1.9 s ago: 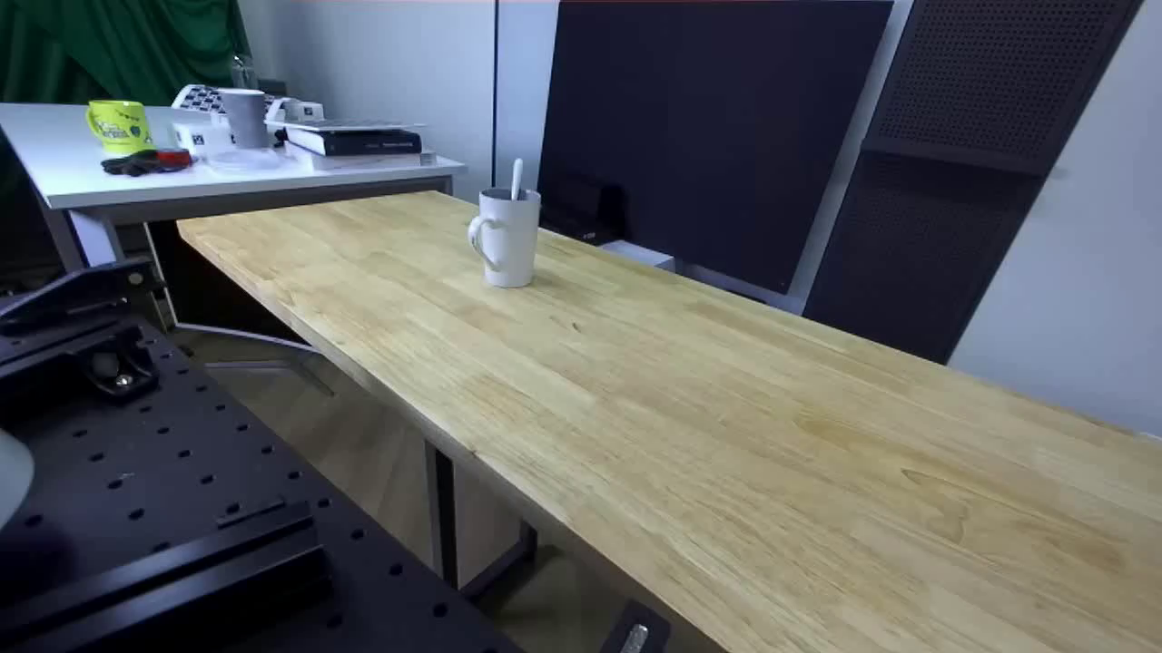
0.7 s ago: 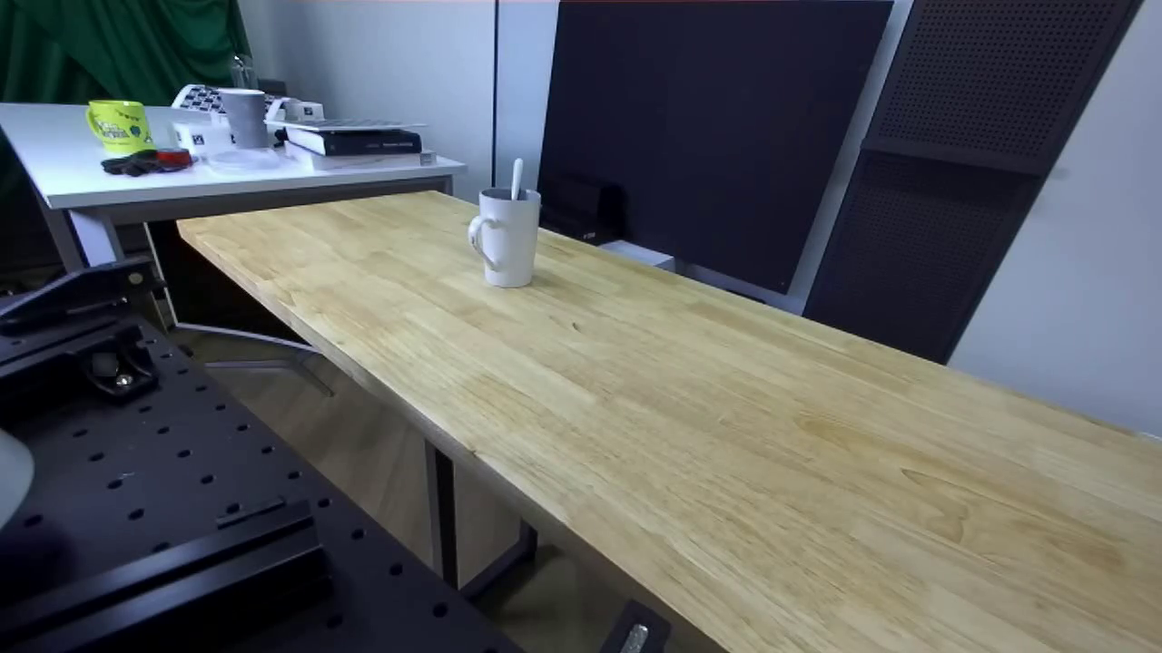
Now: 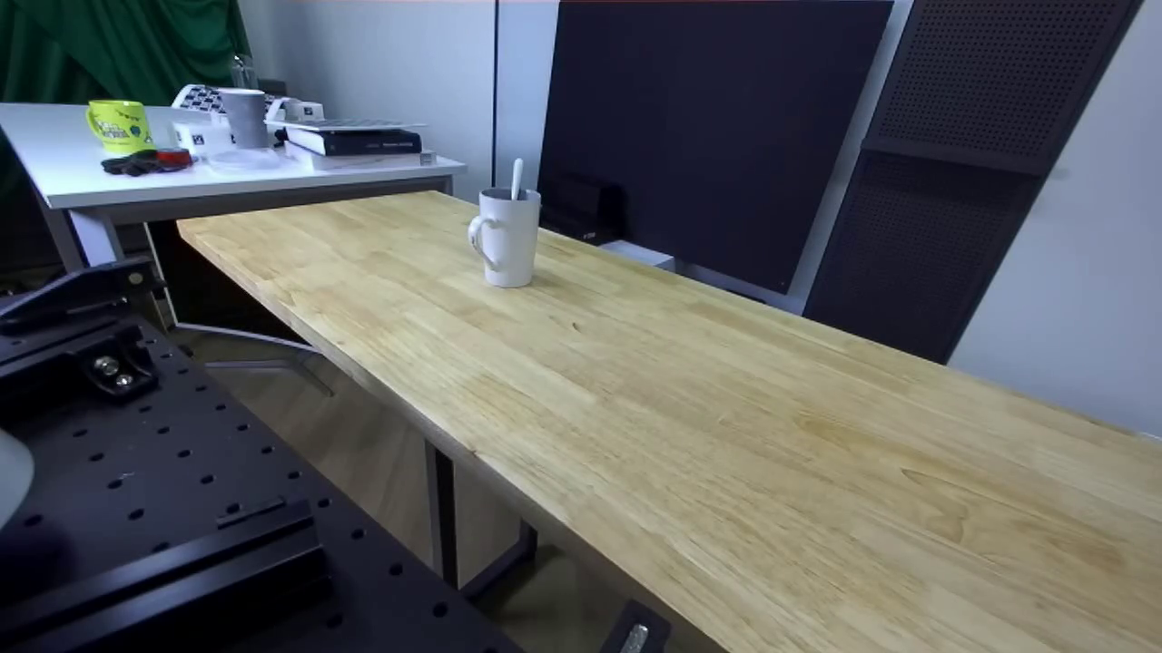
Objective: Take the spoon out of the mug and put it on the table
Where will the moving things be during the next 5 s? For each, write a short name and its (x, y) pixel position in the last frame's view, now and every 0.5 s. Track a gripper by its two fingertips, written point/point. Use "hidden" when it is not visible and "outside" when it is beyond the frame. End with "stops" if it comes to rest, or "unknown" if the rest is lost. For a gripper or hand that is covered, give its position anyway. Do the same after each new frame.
black two-finger gripper: outside outside outside outside (554, 16)/(631, 23) (524, 28)/(598, 36) (517, 37)/(591, 44) (502, 65)/(576, 72) (479, 110)/(550, 119) (480, 132)/(548, 140) (480, 145)/(547, 154)

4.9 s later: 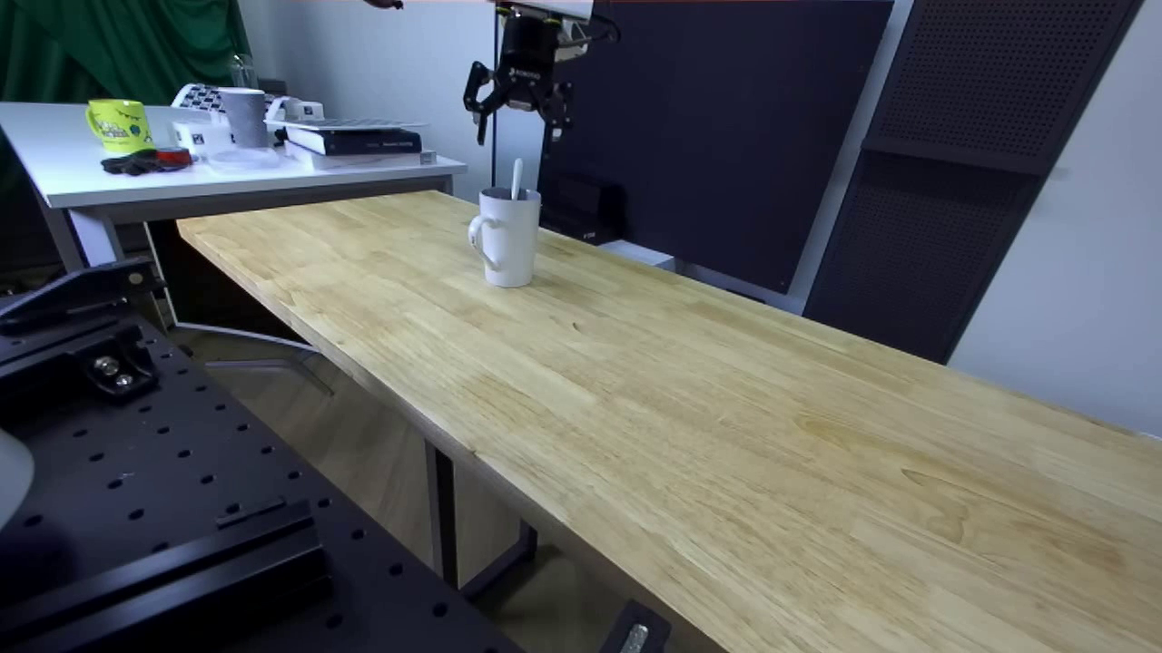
metal spoon with white handle: (512, 219) (512, 219) (509, 209) (507, 197) (507, 177) (515, 135) (522, 92) (548, 69) (586, 94) (601, 143) (596, 194)
black two-finger gripper: (481, 143)/(548, 152) (476, 150)/(543, 159) (483, 158)/(531, 164) (490, 165)/(519, 169) (498, 155)/(513, 157) (508, 98)/(523, 100) (518, 40)/(534, 43) (544, 8)/(559, 12) (582, 34)/(597, 37) (599, 85)/(616, 89) (599, 140)/(616, 143)

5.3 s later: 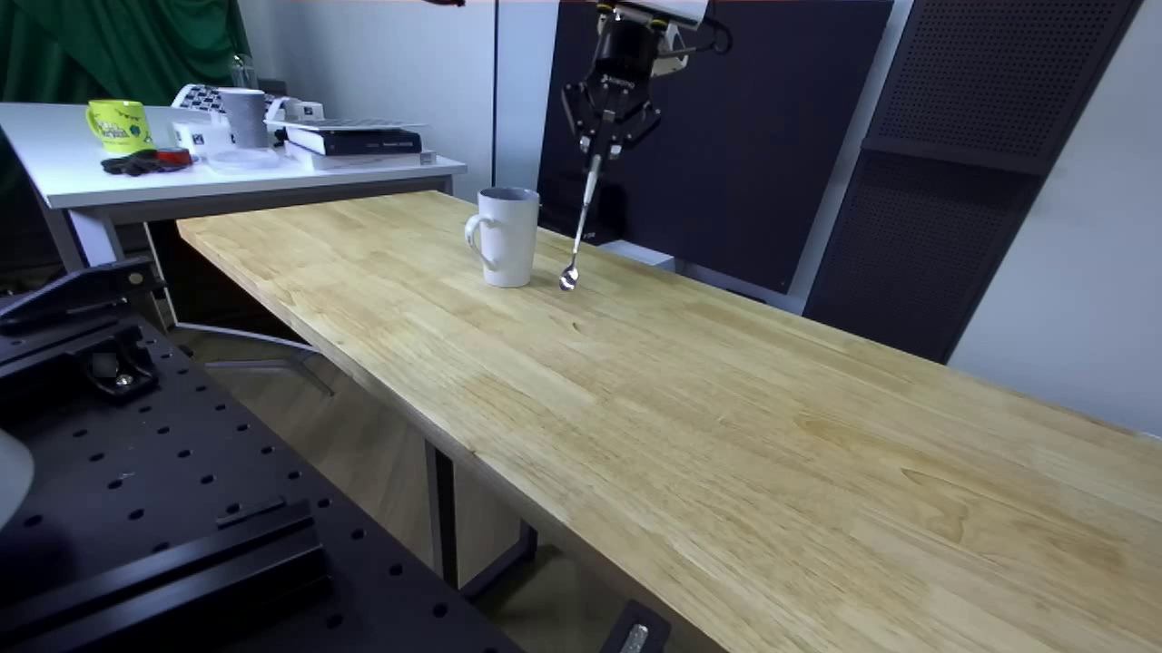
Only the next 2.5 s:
metal spoon with white handle: (583, 221) (559, 253) (548, 273) (538, 313) (531, 322) (530, 323)
black two-finger gripper: (586, 169)/(603, 172) (565, 197)/(583, 203) (556, 216)/(575, 221) (545, 216)/(587, 231) (541, 191)/(609, 208) (541, 136)/(609, 148)

